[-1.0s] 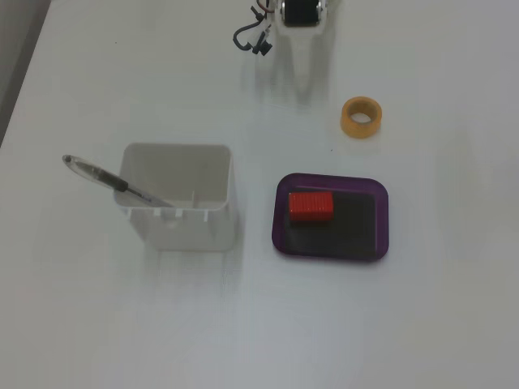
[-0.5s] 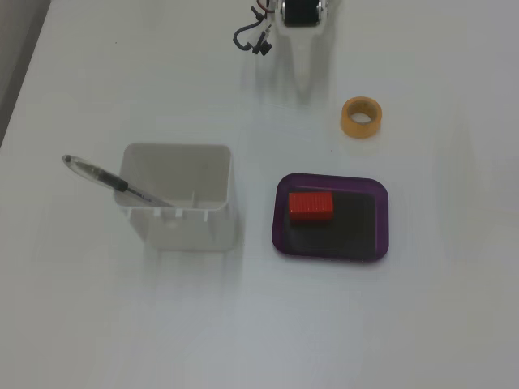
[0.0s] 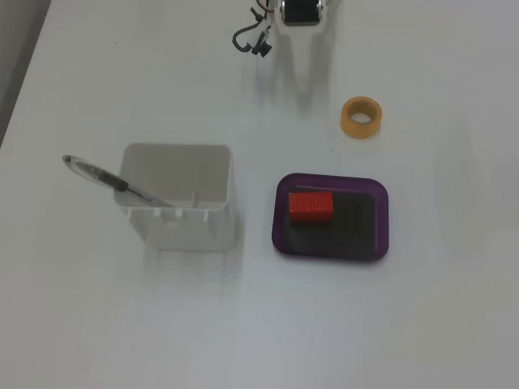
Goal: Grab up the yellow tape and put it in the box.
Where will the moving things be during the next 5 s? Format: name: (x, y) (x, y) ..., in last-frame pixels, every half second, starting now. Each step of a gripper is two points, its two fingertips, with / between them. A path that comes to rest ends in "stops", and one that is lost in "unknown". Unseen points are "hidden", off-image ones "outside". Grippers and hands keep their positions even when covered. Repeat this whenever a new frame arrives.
yellow tape roll: (361, 118) (361, 118) (361, 118) (363, 118) (366, 120) (368, 121) (369, 122) (374, 128) (382, 140) (389, 151) (384, 176)
gripper: (302, 87)/(302, 87) (304, 74)/(304, 75) (345, 83)/(350, 98) (347, 80)/(353, 96) (353, 81)/(359, 96) (357, 83)/(363, 98) (363, 91)/(371, 106) (358, 99)/(363, 109) (364, 103)/(364, 103) (383, 123)/(383, 123) (383, 187)/(383, 188)

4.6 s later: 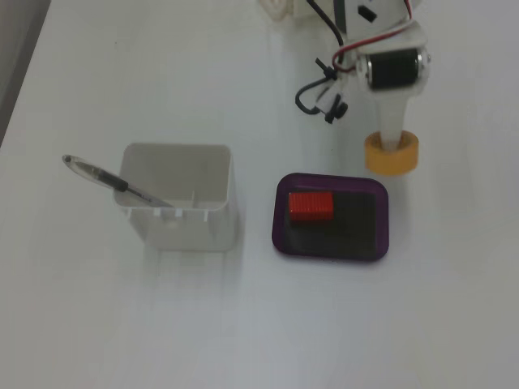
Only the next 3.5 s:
yellow tape roll: (391, 153) (382, 182) (373, 210) (365, 211) (359, 211) stops
gripper: (386, 138)/(386, 138) (378, 190)/(378, 190) (372, 192)/(372, 192) (368, 186)/(369, 192) (387, 146)/(391, 162) (353, 5)/(355, 8) (304, 15)/(303, 15) (303, 88)/(302, 91)

